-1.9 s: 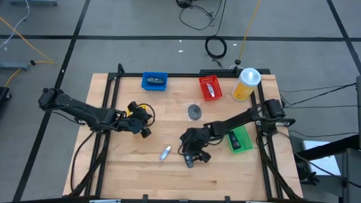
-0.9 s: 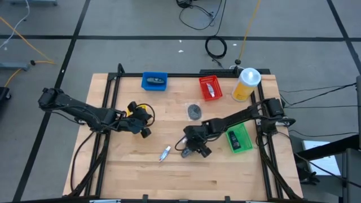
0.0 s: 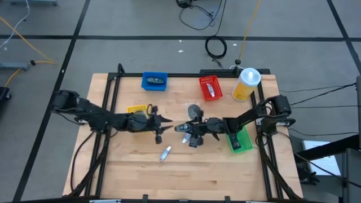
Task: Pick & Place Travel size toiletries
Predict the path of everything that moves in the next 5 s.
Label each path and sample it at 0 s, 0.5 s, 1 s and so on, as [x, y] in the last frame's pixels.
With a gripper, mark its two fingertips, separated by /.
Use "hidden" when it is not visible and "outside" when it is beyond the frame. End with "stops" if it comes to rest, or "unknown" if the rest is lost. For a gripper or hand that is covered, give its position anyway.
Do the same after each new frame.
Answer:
gray deodorant bottle: [184, 127] [183, 127] [182, 124] [179, 119] [169, 104] [159, 88] [155, 81] stops
robot's left gripper: [173, 121]/[174, 125] [185, 122]/[186, 135] [186, 124]/[187, 131] [177, 115]/[179, 122] [154, 84]/[158, 89] [154, 82]/[157, 86] [152, 81]/[158, 86] [155, 82]/[161, 90] [161, 109]/[166, 119] [165, 111]/[171, 121] [177, 119]/[178, 128]
robot's right gripper: [185, 130]/[185, 123] [184, 130]/[185, 122] [185, 130]/[185, 122] [190, 123]/[193, 112] [190, 122]/[193, 111] [189, 124]/[192, 114] [189, 124]/[192, 114] [192, 124]/[195, 113] [197, 125]/[198, 116] [195, 117]/[196, 113] [191, 121]/[191, 121]

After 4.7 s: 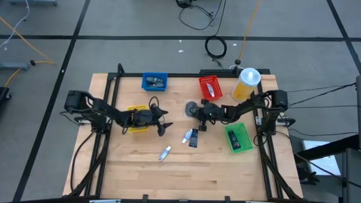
round gray item in clear wrapper: [192, 109] [189, 118] [186, 126] [185, 127] [177, 126] [156, 121] [139, 117] stops
robot's left gripper: [169, 113]/[173, 123] [181, 121]/[181, 129] [182, 127]/[181, 135] [185, 124]/[185, 132] [185, 127]/[185, 128] [166, 119]/[166, 120] [140, 114]/[140, 114] [138, 115]/[138, 115] [139, 117]/[139, 118] [140, 117]/[140, 118] [137, 113]/[140, 116]
robot's right gripper: [195, 117]/[195, 116] [190, 124]/[190, 124] [188, 126]/[188, 126] [188, 127]/[188, 127] [188, 128]/[188, 126] [188, 131]/[188, 127] stops

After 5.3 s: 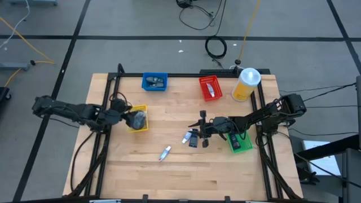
dark navy tube: [193, 138] [193, 138] [193, 138] [193, 138] [193, 138] [193, 138] [193, 138] [193, 137] [194, 136] [199, 133] [199, 130]
robot's left gripper: [134, 107]/[139, 112] [143, 120]/[144, 124] [137, 113]/[138, 113] [135, 121]/[135, 121] [139, 120]/[139, 120] [149, 117]/[149, 118] [158, 120]/[158, 121] stops
robot's right gripper: [188, 131]/[188, 127] [188, 131]/[188, 127] [188, 131]/[188, 127] [188, 131]/[188, 127] [188, 131]/[188, 127] [188, 131]/[188, 127] [193, 138]/[192, 131] [190, 138]/[194, 127] [193, 134]/[198, 126] [198, 126]/[204, 119] [197, 130]/[203, 124]

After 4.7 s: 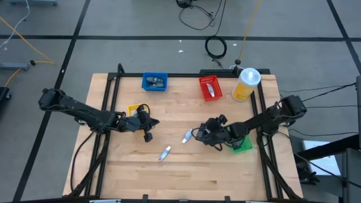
dark navy tube: [201, 132] [198, 129] [201, 121] [202, 118] [202, 119] hidden hidden [240, 137] stops
robot's right gripper: [201, 128]/[207, 122] [197, 127]/[202, 121] [197, 121]/[201, 115] [195, 121]/[200, 114] [197, 121]/[198, 119] [240, 130]/[242, 129] [239, 133]/[241, 132] [235, 132]/[239, 130] [209, 126]/[211, 121] [189, 140]/[187, 132] [188, 140]/[185, 133]

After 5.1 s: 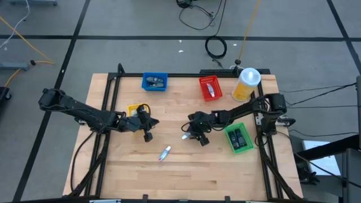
small toothpaste tube: [188, 134] [189, 112] hidden hidden hidden hidden [204, 91] stops
small toothpaste tube: [165, 153] [165, 153] [165, 153] [165, 153] [165, 153] [165, 153] [165, 153] [170, 149] [178, 141] [200, 107] [207, 91]
robot's right gripper: [189, 138]/[186, 132] [187, 119]/[187, 119] [208, 85]/[208, 85] [205, 88]/[206, 88] [199, 91]/[202, 87] [174, 139]/[172, 133] [169, 157]/[163, 149] [166, 153]/[164, 150] [177, 144]/[176, 143] [198, 108]/[198, 107] [210, 89]/[212, 88]

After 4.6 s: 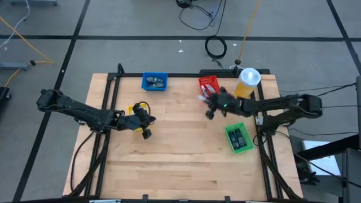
small toothpaste tube: [205, 99] [207, 89] [209, 82] stops
robot's left gripper: [156, 118]/[156, 119] [156, 117]/[157, 118] [157, 117]/[157, 118] [156, 117]/[157, 118] [156, 117]/[157, 118] [156, 117]/[157, 118] [156, 117]/[157, 118] [147, 117]/[148, 118] [143, 110]/[143, 110] [147, 111]/[147, 111] [147, 112]/[148, 112]
robot's right gripper: [203, 101]/[203, 100] [211, 87]/[212, 86] [209, 83]/[210, 83] [205, 87]/[207, 86] [203, 94]/[207, 91] [203, 102]/[205, 99] [199, 95]/[200, 94] [194, 113]/[194, 111] stops

